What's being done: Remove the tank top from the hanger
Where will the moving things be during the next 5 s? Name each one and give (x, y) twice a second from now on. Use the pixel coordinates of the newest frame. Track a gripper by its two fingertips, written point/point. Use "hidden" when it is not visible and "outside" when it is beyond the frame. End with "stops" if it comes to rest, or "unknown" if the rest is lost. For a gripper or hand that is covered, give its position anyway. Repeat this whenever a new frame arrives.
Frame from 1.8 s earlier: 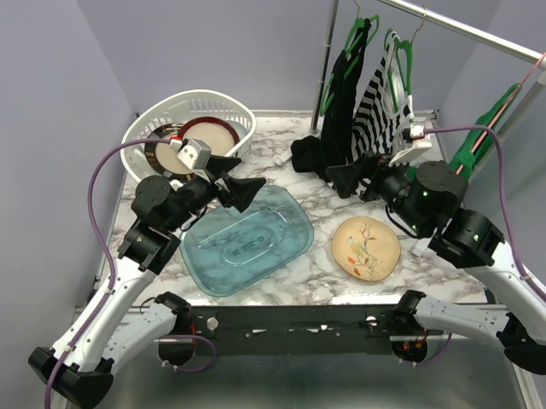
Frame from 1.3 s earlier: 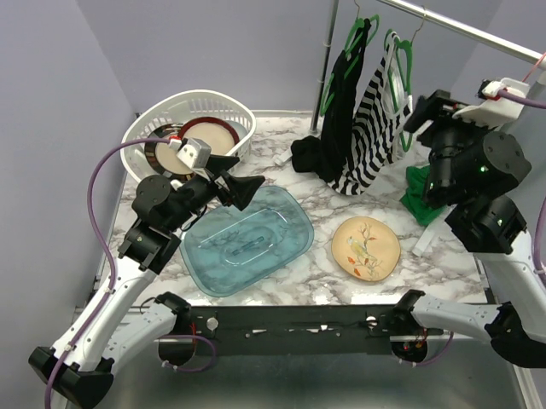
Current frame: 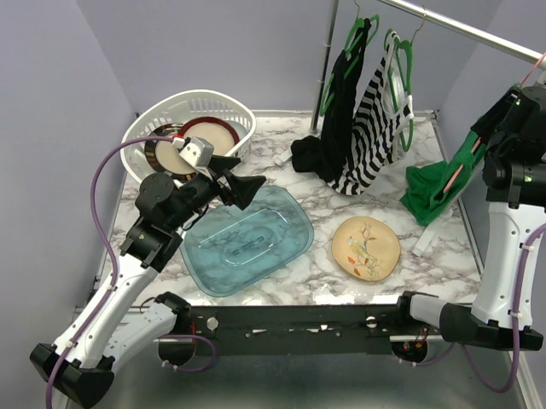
green tank top: (452, 168) (452, 168) (451, 161) (448, 167) (440, 175) (427, 182) (423, 179) (421, 177) (416, 184) (412, 191) (408, 198)
pink wire hanger: (492, 126) (491, 126) (493, 121) (491, 131) (484, 142) (467, 154) (458, 155) (452, 156) (451, 154) (453, 149) (456, 144)
robot's left gripper: (241, 159)/(266, 176) (241, 159)/(265, 177) (241, 159)/(265, 177) (241, 160)/(266, 179) (253, 137)/(277, 165) (357, 182)/(372, 222) (403, 199)/(420, 239) (409, 207)/(412, 213) (392, 208)/(392, 208) (379, 225)/(379, 225) (364, 232)/(364, 232)
robot's right gripper: (491, 114)/(511, 129) (483, 122)/(490, 127) (496, 111)/(496, 111) (492, 116)/(492, 116) (490, 134)/(490, 134) (460, 152)/(460, 152) (456, 154)/(456, 154) (452, 156)/(452, 156) (453, 153)/(453, 153) (463, 145)/(463, 145) (464, 139)/(464, 139)

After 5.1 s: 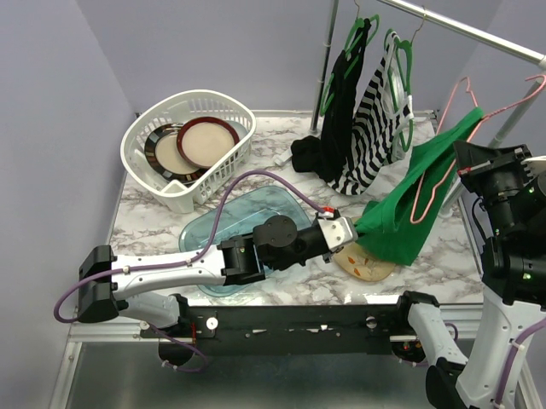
green tank top: (408, 199) (401, 181) (336, 201) (298, 166) (268, 145) (250, 149) (236, 157) (237, 189) (240, 226) (240, 239) (241, 240)
pink wire hanger: (456, 143) (450, 149) (391, 175) (386, 179) (383, 184) (383, 188) (394, 176) (403, 168) (409, 164) (418, 162) (446, 155)
robot's left gripper: (363, 230)/(363, 230) (348, 178)/(348, 178) (318, 122)/(318, 122) (246, 75)/(246, 75) (215, 54)/(215, 54) (203, 55)/(203, 55) (210, 68)/(210, 68) (215, 106)/(215, 106) (245, 193)/(245, 193) (245, 231)/(262, 229) (235, 201)/(264, 203)
robot's right gripper: (461, 139)/(461, 139) (456, 154)/(456, 154) (407, 187)/(407, 187) (399, 193)/(399, 193) (396, 195)/(396, 195) (398, 205)/(398, 205) (410, 194)/(410, 194) (417, 184)/(417, 184) (423, 179)/(423, 179) (429, 176)/(429, 176) (450, 174)/(450, 174)

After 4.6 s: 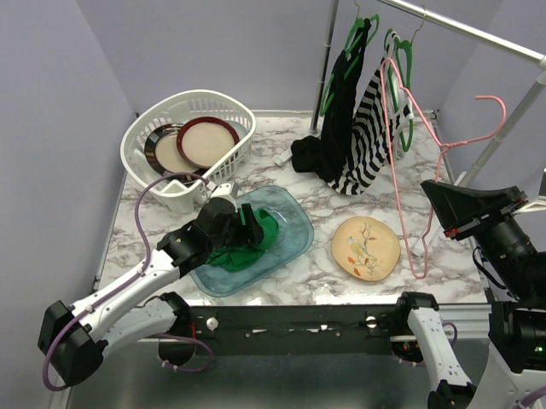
pink wire hanger: (420, 162) (453, 153) (488, 146) (463, 134) (462, 105) (463, 101) (464, 113) stops
robot's left gripper: (243, 231)/(264, 229) (235, 201)/(264, 204) (224, 184)/(256, 195) stops
robot's right gripper: (429, 175)/(429, 175) (455, 171)/(455, 171) (497, 155)/(497, 155) (462, 133)/(462, 133) (458, 99)/(458, 99) (463, 97)/(463, 97) (464, 99)/(477, 106) (465, 90)/(489, 99) (422, 71)/(439, 78) (413, 63)/(432, 69) (407, 55)/(424, 61)

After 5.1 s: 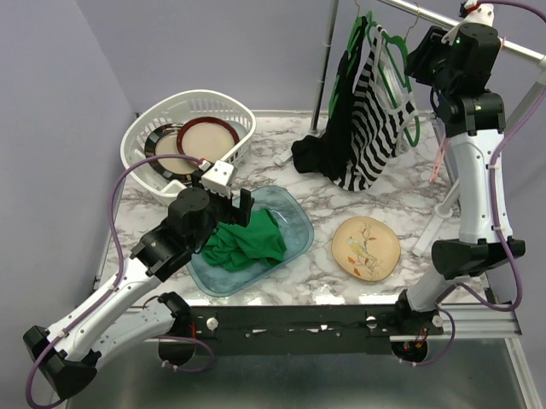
black and white striped tank top: (377, 122) (377, 122) (376, 122) (374, 119) (377, 114) (384, 122) (383, 141) (375, 162) (378, 160) (381, 160) (379, 166)
green plastic hanger: (398, 78) (398, 78) (397, 78) (393, 77) (401, 73) (411, 85) (411, 112) (401, 142) (401, 150) (402, 149) (406, 144)
robot's left gripper: (224, 186)/(255, 198) (225, 187)/(256, 199) (225, 187)/(256, 199) (226, 187)/(256, 199) (226, 187)/(256, 199) (226, 188)/(257, 200) (238, 190)/(266, 207) (295, 162)/(317, 193) (365, 185)/(387, 218) (374, 196)/(382, 209) (356, 212)/(356, 212)
robot's right gripper: (408, 54)/(426, 60) (404, 50)/(420, 54) (394, 59)/(405, 61) (400, 58)/(401, 59) (409, 53)/(410, 53) (419, 55)/(420, 56) (428, 94)/(429, 94) (421, 122)/(422, 123) (421, 133)/(422, 134) (419, 134)/(420, 135) (427, 128)/(428, 129)

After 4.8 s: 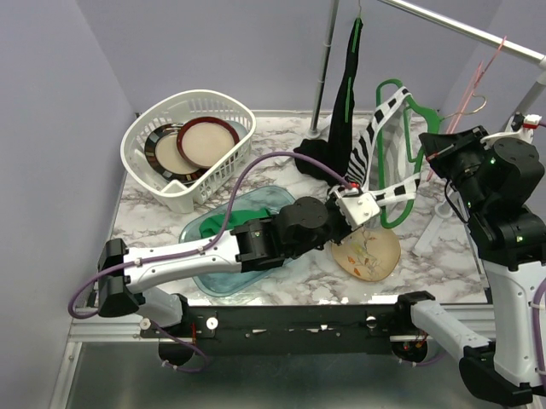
black and white striped tank top: (381, 161) (375, 176) (375, 182) (378, 183) (381, 179) (378, 181) (378, 178) (379, 165) (378, 158) stops
green plastic hanger: (406, 146) (405, 141) (403, 139) (405, 139) (406, 134) (404, 130) (405, 128) (404, 120) (404, 115) (406, 108) (403, 108)
robot's left gripper: (365, 211)/(365, 211) (339, 223)/(339, 223) (336, 235)/(336, 235) (366, 241)/(366, 241) (357, 228)/(366, 257) (378, 193)/(395, 231) (386, 216)/(386, 216) (386, 231)/(386, 231) (375, 226)/(375, 226) (367, 221)/(367, 221) (396, 234)/(396, 234)
robot's right gripper: (426, 133)/(426, 134) (426, 123)/(427, 124) (425, 120)/(426, 121) (427, 115)/(428, 116) (430, 112)/(431, 113) (429, 111)/(430, 112) (431, 109)/(432, 110) (422, 102)/(422, 103) (429, 97)/(429, 98) (431, 101)/(431, 102) (424, 97)/(425, 98)

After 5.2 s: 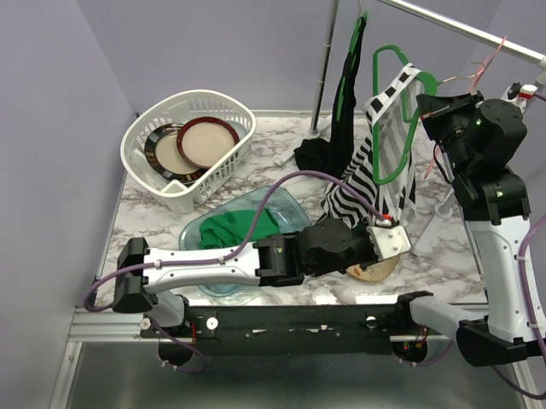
black and white striped tank top: (379, 158) (369, 156) (348, 161) (302, 180) (255, 174) (244, 165) (224, 160) (207, 169) (221, 206) (240, 238) (240, 242)
green plastic hanger: (402, 110) (401, 117) (404, 135) (385, 181) (373, 210) (388, 225) (400, 221) (409, 213) (411, 210) (411, 209) (406, 208)
robot's left gripper: (399, 239)/(399, 239) (347, 212)/(347, 212) (293, 136)/(293, 136) (208, 113)/(208, 113) (179, 73)/(179, 73) (157, 63)/(157, 63) (162, 66)/(162, 66) (168, 78)/(168, 78) (213, 115)/(213, 115) (257, 199)/(257, 199) (236, 213)/(262, 211)
robot's right gripper: (423, 95)/(424, 96) (426, 93)/(427, 93) (429, 123)/(429, 123) (404, 158)/(404, 157) (390, 199)/(390, 199) (404, 214)/(405, 214) (421, 213)/(422, 213) (432, 206)/(433, 206) (433, 201)/(434, 201) (435, 203)/(436, 203) (431, 201)/(432, 201)

